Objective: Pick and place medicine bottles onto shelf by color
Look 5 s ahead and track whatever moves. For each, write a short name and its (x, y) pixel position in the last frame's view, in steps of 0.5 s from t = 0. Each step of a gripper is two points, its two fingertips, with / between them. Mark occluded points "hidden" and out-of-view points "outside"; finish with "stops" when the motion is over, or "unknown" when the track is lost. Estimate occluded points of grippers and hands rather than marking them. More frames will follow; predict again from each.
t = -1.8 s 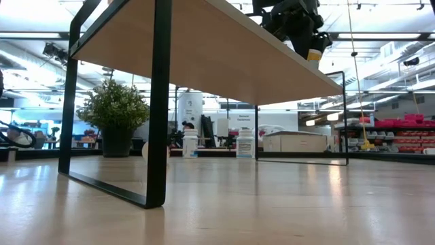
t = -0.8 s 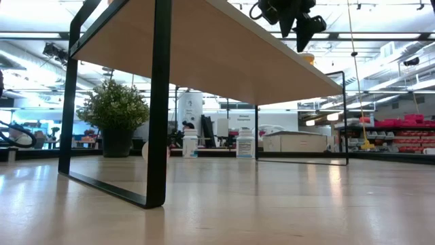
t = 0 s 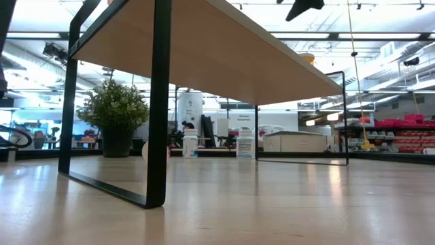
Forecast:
robot's left gripper: (173, 13)/(181, 7) (175, 56)/(184, 50) (174, 92)/(185, 86) (173, 96)/(185, 90) stops
robot's right gripper: (277, 4)/(286, 20) (256, 31)/(267, 42) (241, 86)/(253, 91) (241, 117)/(253, 120) (236, 122)/(250, 126) (240, 129)/(254, 132) (238, 130)/(252, 133) (244, 136)/(253, 137) (246, 136)/(251, 137) (237, 124)/(249, 129) (233, 128)/(249, 131)

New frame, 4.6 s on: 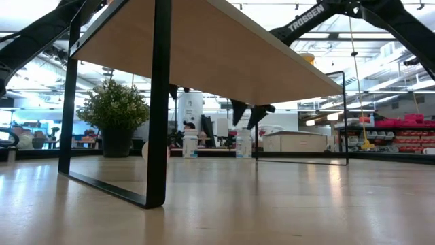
wide white medicine bottle: (244, 144) (244, 144) (244, 144) (243, 144) (245, 104) hidden (266, 5) (277, 25) (287, 45) (286, 50) (285, 50)
robot's left gripper: (173, 96)/(185, 89) (173, 96)/(185, 89) (170, 95)/(181, 88) (170, 95)/(181, 88) (170, 95)/(182, 88) (171, 96)/(183, 90) (171, 96)/(185, 90) (174, 95)/(190, 89) (178, 93)/(193, 87) stops
robot's right gripper: (232, 123)/(246, 128) (235, 132)/(251, 135) (232, 136)/(249, 139) (238, 137)/(247, 139) (241, 94)/(248, 97) (253, 43)/(259, 50) outside/(272, 3) (293, 18)/(296, 30) (289, 39)/(291, 48) (283, 40)/(288, 49) (289, 32)/(295, 46)

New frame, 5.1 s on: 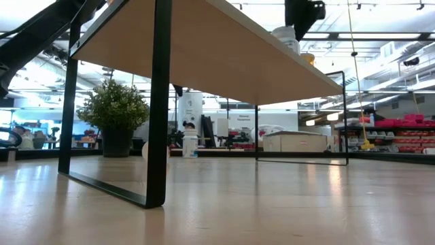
white medicine bottle with blue label: (190, 144) (190, 144) (190, 144) (190, 144) (190, 144) (190, 144) (190, 144) (188, 143) (193, 122) hidden hidden
robot's left gripper: (178, 93)/(194, 87) (179, 105)/(197, 100) (179, 116)/(197, 114) (179, 126)/(197, 125) (181, 129)/(198, 128) (180, 132)/(194, 132) (182, 133)/(196, 132) (184, 132)/(193, 132) (192, 111)/(200, 109) (197, 76)/(206, 71) (199, 33)/(209, 22)
robot's right gripper: (291, 25)/(298, 40) outside/(309, 3) outside outside/(314, 5) outside/(314, 5) outside/(314, 5) outside/(314, 5) outside/(314, 5) outside/(314, 5) outside/(319, 2) outside/(319, 2)

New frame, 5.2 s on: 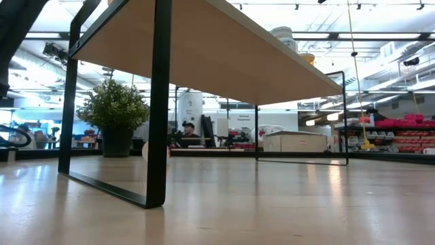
robot's left gripper: (196, 21)/(207, 8) (216, 39)/(226, 27) (224, 52)/(233, 42) (228, 57)/(236, 46) (228, 58)/(238, 46) (227, 60)/(239, 45) (220, 32)/(232, 14) outside outside outside outside
robot's right gripper: outside/(319, 2) outside/(320, 2) outside/(321, 2) outside/(321, 2) outside/(321, 3) outside/(321, 3) outside/(322, 2) outside outside outside outside

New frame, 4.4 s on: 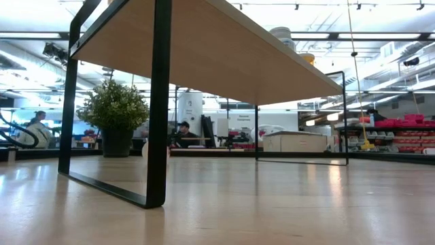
orange pill bottle with white cap: hidden hidden hidden hidden hidden hidden hidden hidden hidden (245, 4) (262, 13)
robot's right gripper: outside outside outside outside outside outside outside outside outside outside/(266, 3) outside/(280, 15)

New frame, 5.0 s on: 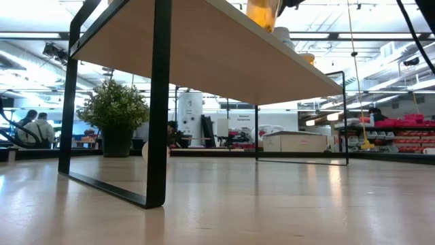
orange pill bottle with white cap: (262, 13) (260, 18) (258, 23) (256, 29) stops
robot's right gripper: outside/(280, 15) (256, 5)/(277, 24) outside/(274, 22) outside outside outside outside outside outside outside outside

